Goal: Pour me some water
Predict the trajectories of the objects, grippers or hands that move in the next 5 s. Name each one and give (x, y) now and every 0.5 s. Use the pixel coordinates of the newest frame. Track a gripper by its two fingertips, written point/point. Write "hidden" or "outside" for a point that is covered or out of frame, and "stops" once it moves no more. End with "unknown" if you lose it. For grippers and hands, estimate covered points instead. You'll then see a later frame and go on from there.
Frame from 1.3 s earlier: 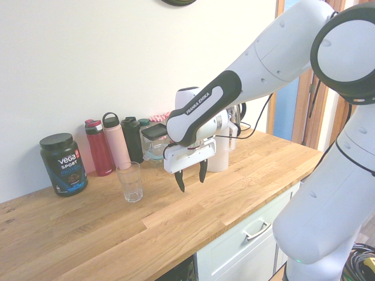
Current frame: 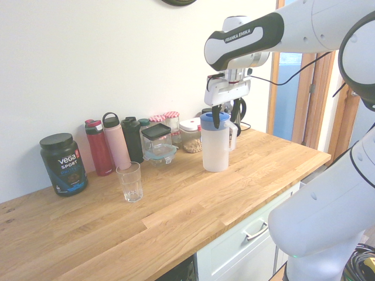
translucent pitcher with blue lid: (216, 142) (216, 142) (216, 142) (216, 142) (216, 142) (211, 141) (195, 137) (180, 134) (171, 148) (163, 163) (164, 163)
robot gripper: (217, 129)/(233, 123) (226, 129)/(241, 123) (225, 134)/(239, 127) (224, 137)/(237, 130) (225, 136)/(234, 131) (222, 134)/(228, 130) (208, 130)/(213, 126) (194, 125)/(199, 122) (184, 136)/(188, 132) (174, 148)/(177, 144) (172, 146)/(175, 142)

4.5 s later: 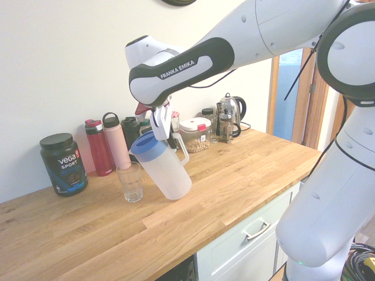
translucent pitcher with blue lid: (162, 164) (164, 162) (166, 159) (167, 157) (167, 157) (167, 152) (177, 140) (195, 132) (207, 132) (211, 136) (213, 138)
robot gripper: (173, 149)/(176, 145) (172, 146)/(175, 142) (172, 142)/(174, 139) (171, 140)/(173, 137) (170, 141)/(172, 137) (173, 134)/(175, 131) (187, 124)/(190, 121) (208, 122)/(212, 119) (220, 125)/(226, 122) (224, 130)/(229, 127) (225, 130)/(232, 126)

